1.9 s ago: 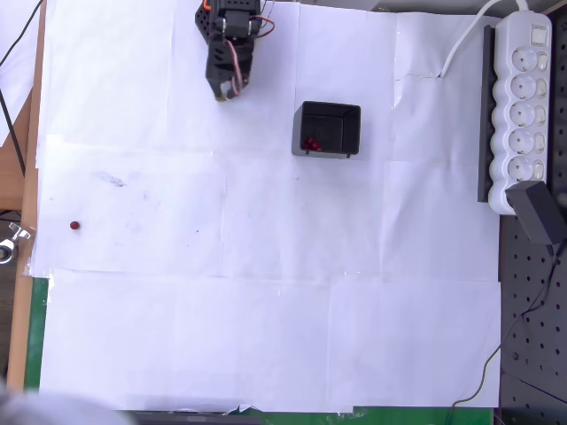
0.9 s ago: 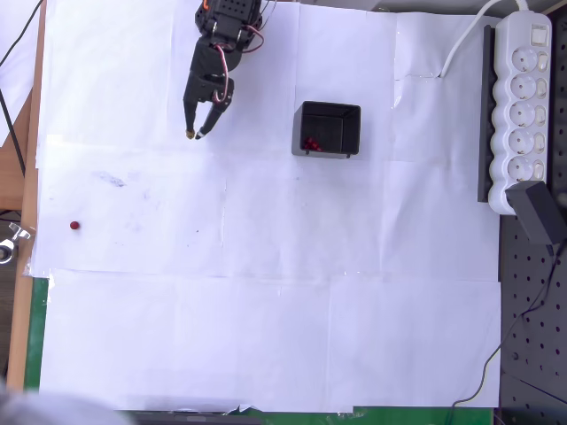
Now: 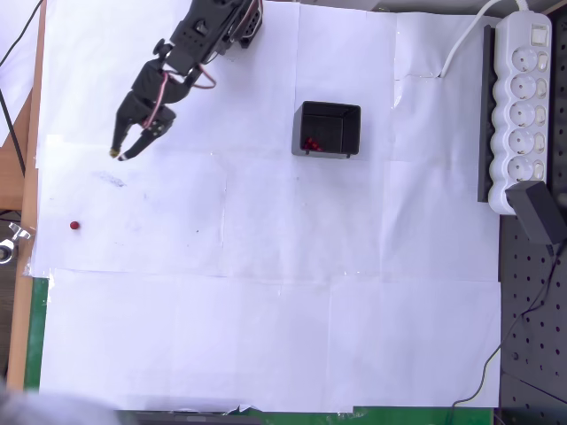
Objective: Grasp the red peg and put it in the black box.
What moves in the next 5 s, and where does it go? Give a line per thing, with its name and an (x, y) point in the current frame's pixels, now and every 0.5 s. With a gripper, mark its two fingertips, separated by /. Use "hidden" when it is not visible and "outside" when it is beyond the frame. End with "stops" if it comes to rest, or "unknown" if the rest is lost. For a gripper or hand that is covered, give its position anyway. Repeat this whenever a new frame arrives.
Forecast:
black robot gripper: (113, 156)/(120, 159) (84, 163)/(90, 167) (74, 173)/(80, 178) (82, 181)/(90, 187) (82, 192)/(105, 209) (80, 201)/(112, 223) (78, 206)/(113, 228) (74, 211)/(110, 234) (70, 216)/(107, 240) (66, 220)/(105, 243) (66, 221)/(105, 243)

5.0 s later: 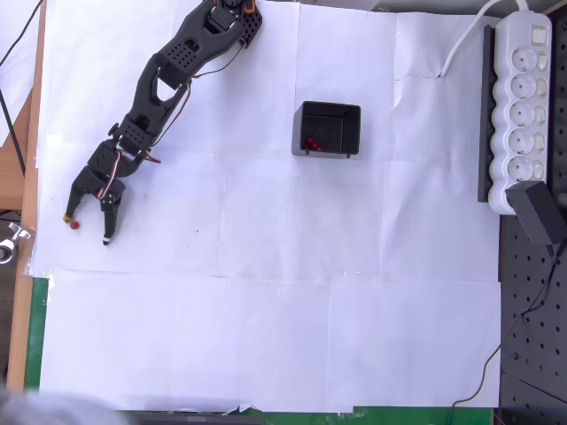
small red peg: (74, 226) (74, 226) (74, 226) (75, 227) (77, 228) (78, 230) (82, 221) (113, 211) (204, 188) (273, 157) (318, 130)
black robot gripper: (66, 221)/(105, 243) (66, 222)/(99, 243) (66, 223)/(94, 242) (67, 224)/(90, 240) (69, 225)/(87, 237) (72, 226)/(84, 235) (75, 218)/(87, 224) (108, 207)/(120, 212) (198, 185)/(211, 186) (265, 156)/(279, 154) (310, 128)/(323, 127)

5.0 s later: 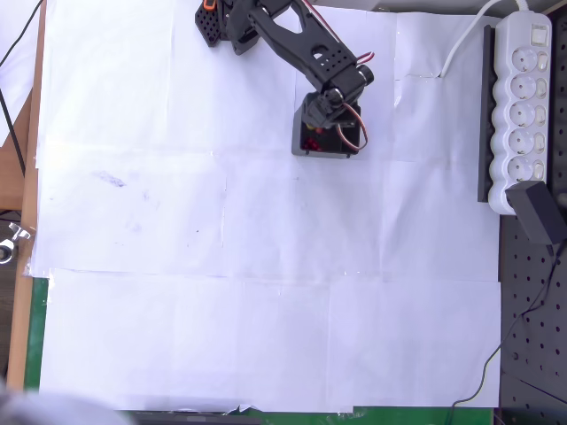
black robot gripper: (310, 128)/(323, 127) (317, 137)/(335, 135) (310, 136)/(330, 131) (267, 127)/(278, 123) (227, 115)/(234, 113) (218, 106)/(225, 104) (217, 99)/(224, 98) stops

